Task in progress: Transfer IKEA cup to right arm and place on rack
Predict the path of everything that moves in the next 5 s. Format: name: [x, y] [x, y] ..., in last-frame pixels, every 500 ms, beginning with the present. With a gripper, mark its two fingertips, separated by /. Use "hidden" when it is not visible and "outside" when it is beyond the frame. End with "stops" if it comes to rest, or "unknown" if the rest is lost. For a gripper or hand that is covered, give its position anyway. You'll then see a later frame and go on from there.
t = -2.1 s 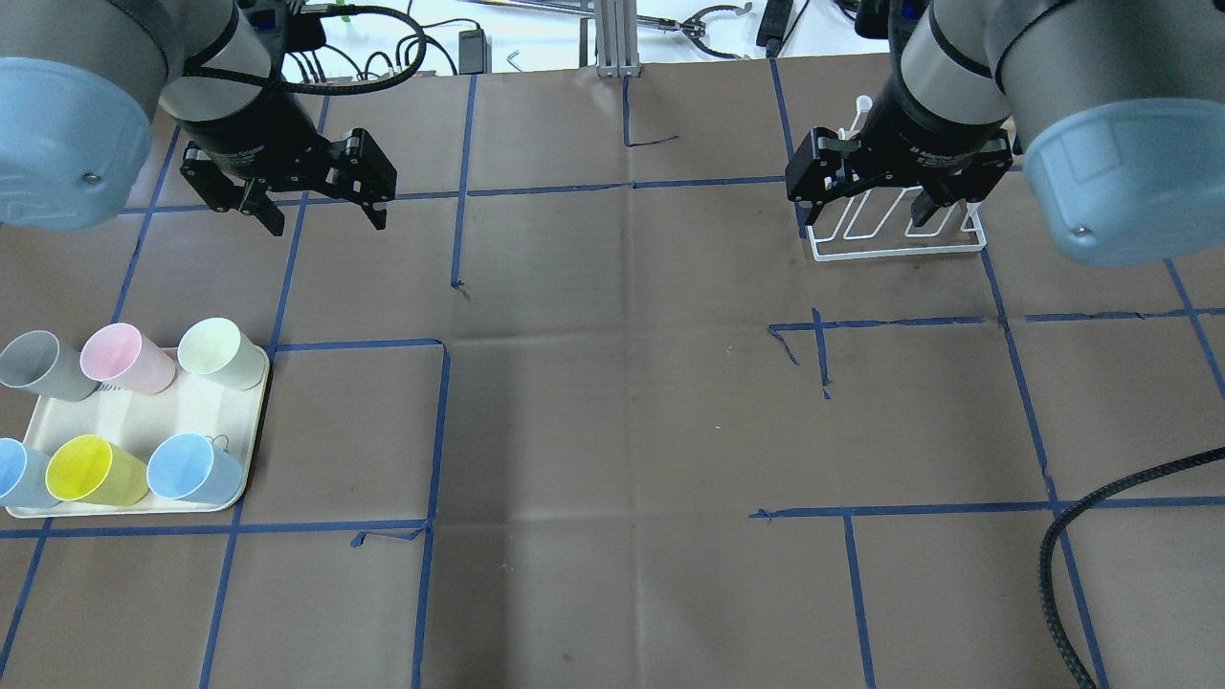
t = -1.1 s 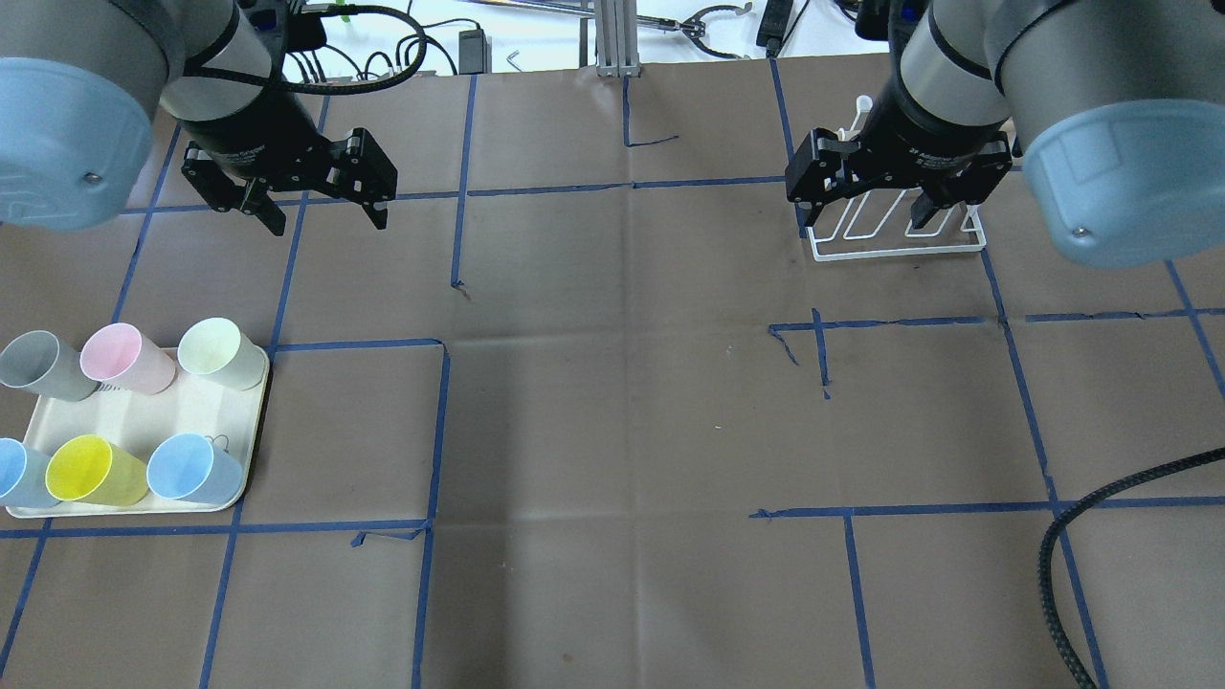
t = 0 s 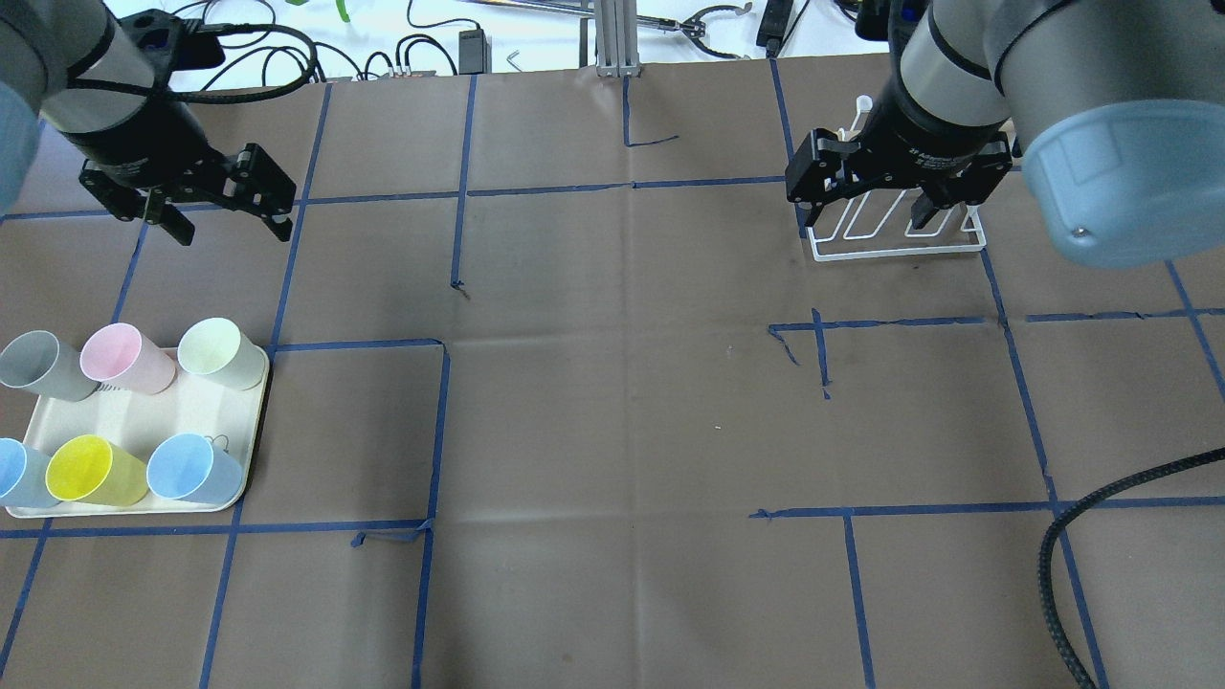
white plastic cup: [222, 354] [222, 354] [222, 354] [222, 354] [222, 354] [222, 354] [188, 328] [160, 278] [170, 202] [287, 163] [404, 124]
robot's left gripper: [196, 238]/[286, 233] [121, 270]/[207, 266] [165, 303]/[240, 303] [184, 346]/[253, 346] [192, 356]/[259, 355] [206, 360]/[255, 359] [215, 337]/[220, 337] [159, 270]/[161, 270] [190, 175]/[192, 175] [332, 87]/[334, 87] [445, 59]/[446, 59]
robot's right gripper: [810, 219]/[908, 222] [808, 210]/[907, 214] [762, 159]/[853, 172] [717, 80]/[799, 118] [693, 1]/[765, 60] outside/[740, 26] outside/[718, 83] [699, 73]/[704, 158] [689, 113]/[686, 195] [687, 124]/[683, 204] [686, 135]/[682, 216]

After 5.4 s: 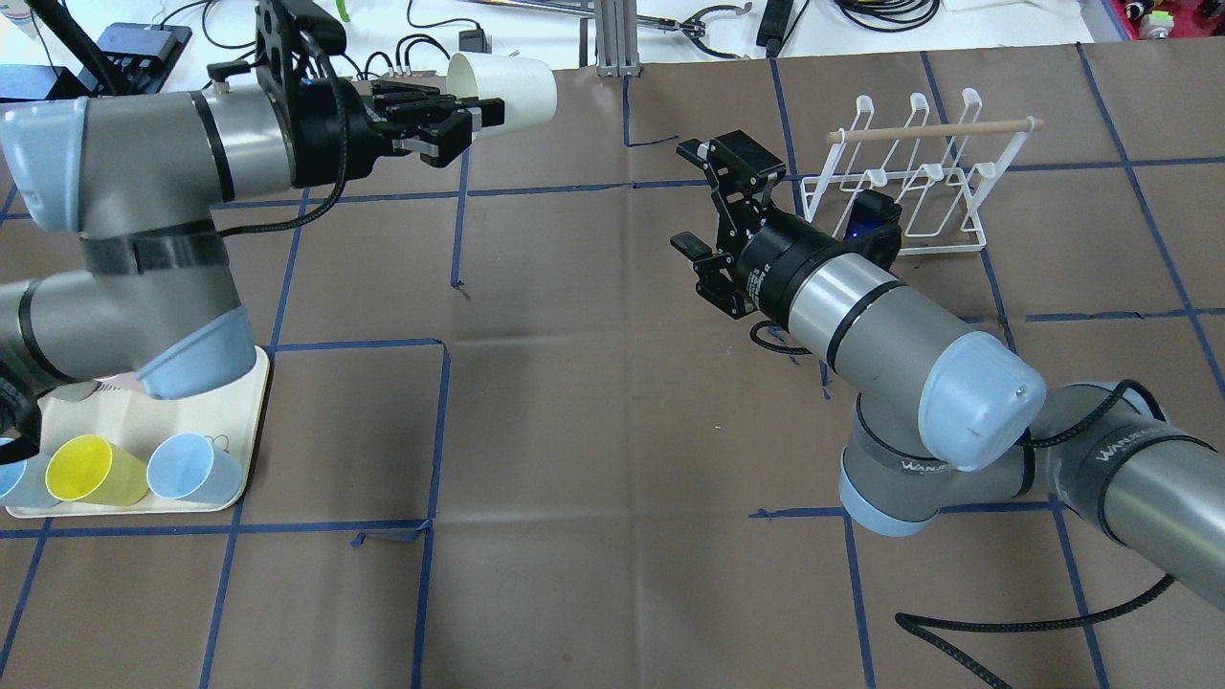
white plastic cup: [502, 92] [558, 167] [581, 186] [584, 188] [584, 188] [584, 188] [584, 188] [581, 186] [578, 184] [590, 171] [641, 125]
robot's left gripper: [502, 108]/[503, 109] [560, 195]/[561, 197] [581, 213]/[582, 214] [583, 215]/[584, 216] [583, 215]/[584, 216] [583, 215]/[584, 216] [583, 215]/[584, 216] [581, 211]/[587, 217] [559, 193]/[593, 223] [501, 171]/[558, 206] [405, 141]/[464, 161]
robot's right gripper: [686, 147]/[678, 231] [675, 126]/[669, 213] [657, 135]/[653, 222] [641, 147]/[639, 235] [623, 140]/[623, 228] [594, 135]/[597, 224] [589, 137]/[591, 222] [584, 143]/[586, 207] [583, 142]/[585, 206] [584, 136]/[586, 200] [641, 87]/[639, 152]

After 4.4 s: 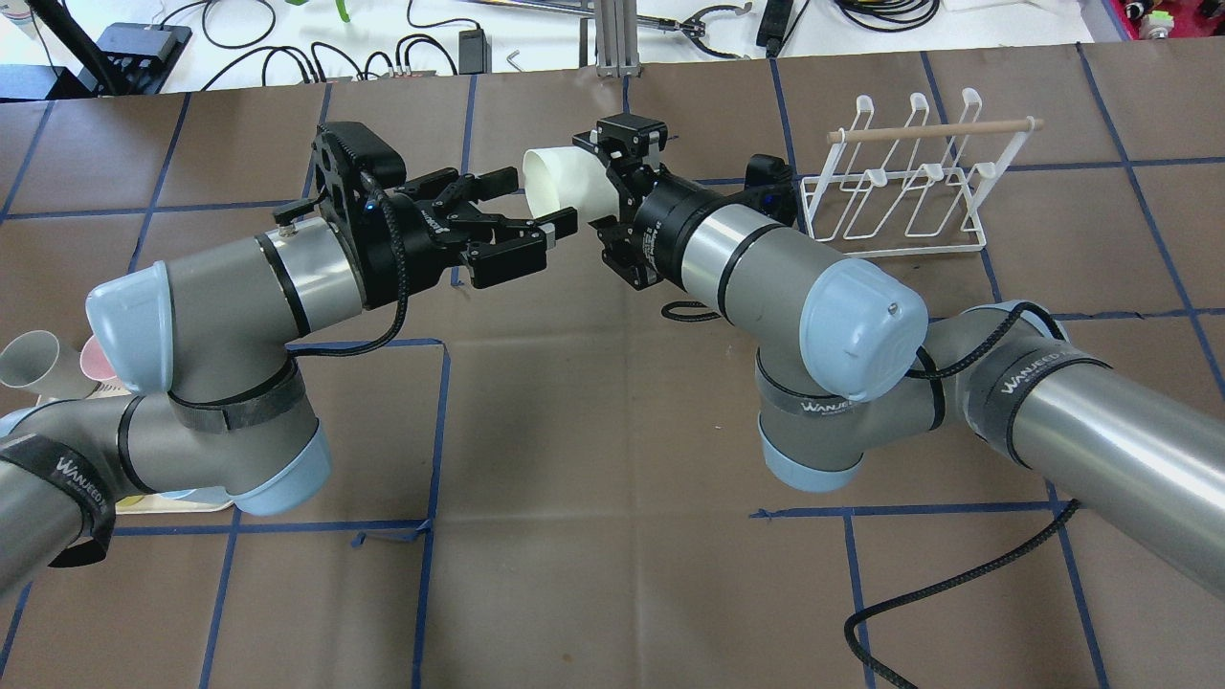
white plastic cup: [576, 184] [627, 138] [695, 91] [784, 54] [839, 39] [852, 46] [864, 53] [874, 62] [863, 94] [856, 118] [854, 126]
robot's left gripper: [519, 177]/[573, 215] [428, 147]/[486, 172] [344, 118]/[410, 121] [315, 121]/[393, 105] [271, 209]/[365, 196] [241, 258]/[339, 250] [132, 349]/[228, 349] [57, 441]/[150, 446] [104, 452]/[186, 456] [150, 464]/[224, 467] [173, 478]/[244, 481]
robot's right gripper: [582, 140]/[585, 204] [618, 104]/[616, 169] [702, 37]/[710, 99] [778, 3]/[810, 46] outside/[882, 4] [865, 9]/[919, 7] [871, 41]/[924, 39] [848, 46]/[900, 43] [840, 59]/[890, 56] [838, 66]/[892, 63] [832, 59]/[903, 56]

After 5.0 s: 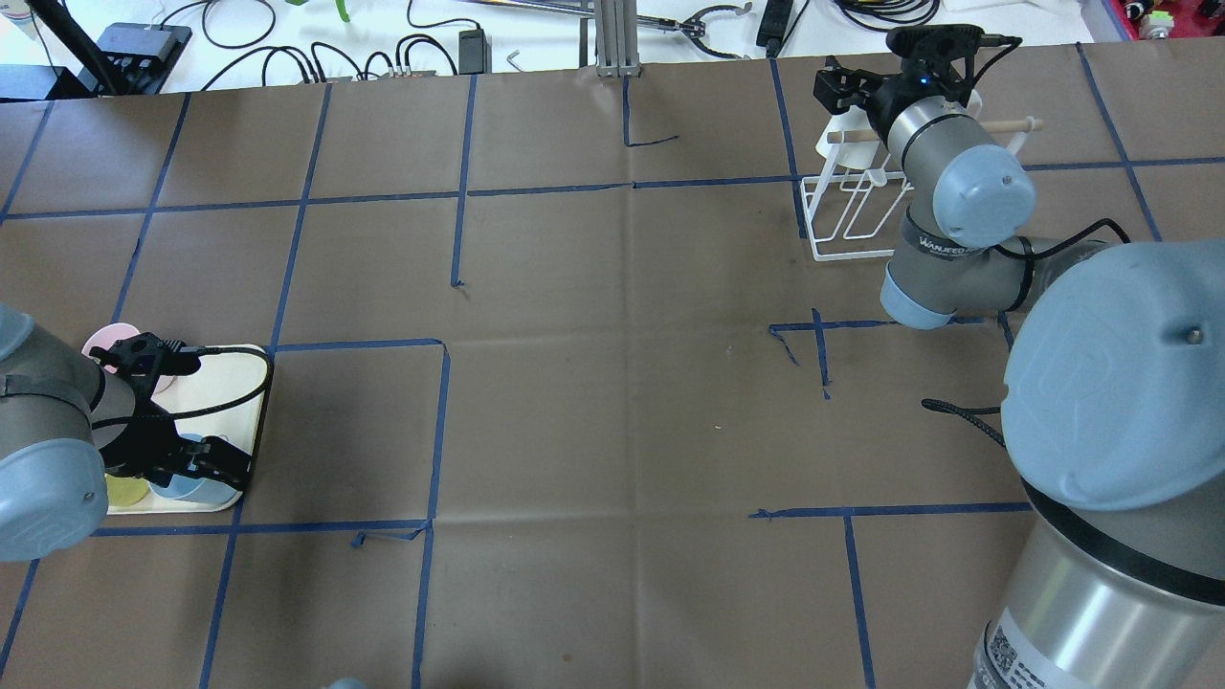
light blue plastic cup: [195, 469] [193, 469] [168, 445] [116, 377] [103, 244] [241, 125] [393, 57] [502, 76] [530, 136] [540, 162] [545, 165]
robot's left gripper: [172, 479]/[243, 481] [181, 477]/[238, 479] [201, 464]/[203, 464] [133, 380]/[135, 380] [114, 237]/[115, 237] [261, 118]/[263, 118] [393, 51]/[394, 52] [502, 96]/[503, 96] [533, 163]/[534, 165] [543, 190]/[544, 191] [545, 194]/[546, 195]
robot's right gripper: [832, 61]/[903, 58] [816, 10]/[892, 7] outside [740, 8]/[800, 51] [708, 37]/[732, 108] [721, 72]/[721, 155] [721, 85]/[722, 167] [722, 85]/[723, 167] [719, 101]/[717, 184] [696, 117]/[690, 203] [640, 137]/[639, 222]

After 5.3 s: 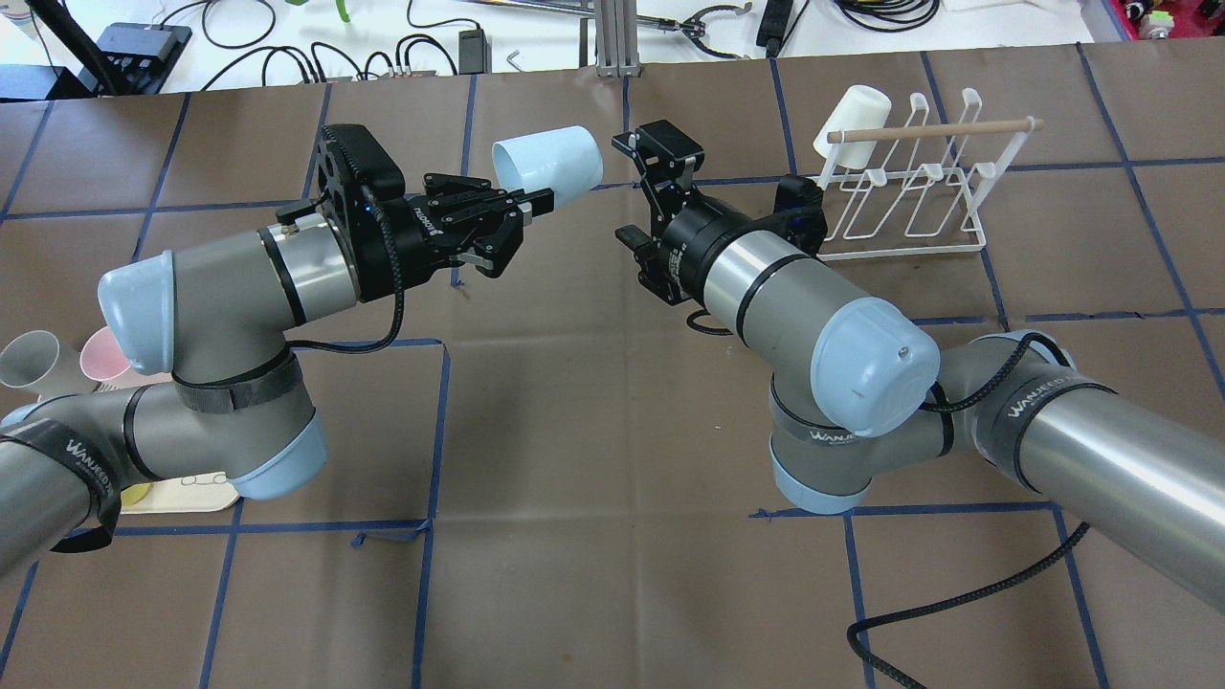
light blue plastic cup: [547, 167] [557, 168] [557, 168] [557, 168] [555, 168] [555, 168] [571, 159] [642, 115] [738, 55] [828, 38] [917, 27]
robot's left gripper: [551, 195]/[552, 196] [561, 196]/[562, 197] [561, 195]/[562, 197] [561, 195]/[562, 196] [560, 195]/[561, 196] [553, 183]/[566, 195] [507, 161]/[558, 200] [385, 126]/[443, 147] [323, 124]/[387, 119] [323, 146]/[397, 133] [276, 181]/[364, 168]
robot's right gripper: [622, 141]/[623, 225] [588, 120]/[593, 205] [573, 114]/[580, 199] [564, 121]/[572, 202] [559, 131]/[565, 191] [558, 131]/[565, 192] [567, 124]/[574, 184] [653, 69]/[661, 128] [742, 7]/[761, 59] outside outside

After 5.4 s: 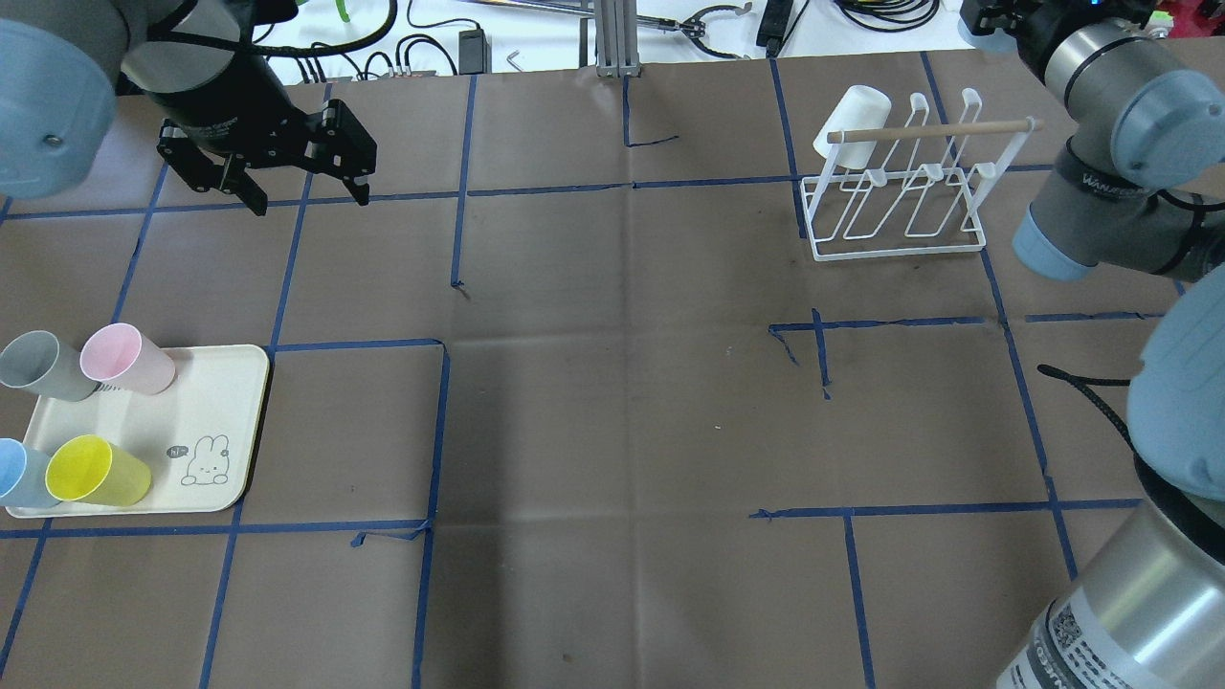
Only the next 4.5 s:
light blue plastic cup: [992, 17] [992, 39] [987, 62] [973, 92] [956, 121] stops
robot's left gripper: [268, 208]/[361, 199] [267, 232]/[361, 223] [265, 228]/[360, 219] [275, 230]/[370, 222] stops
robot's right gripper: outside [973, 23]/[1026, 23] [964, 46]/[1016, 47] [956, 64]/[1009, 66] [953, 55]/[1023, 58] [969, 14]/[1043, 17] [952, 21]/[1028, 29] [905, 106]/[986, 115] [863, 126]/[956, 132] [866, 155]/[970, 159]

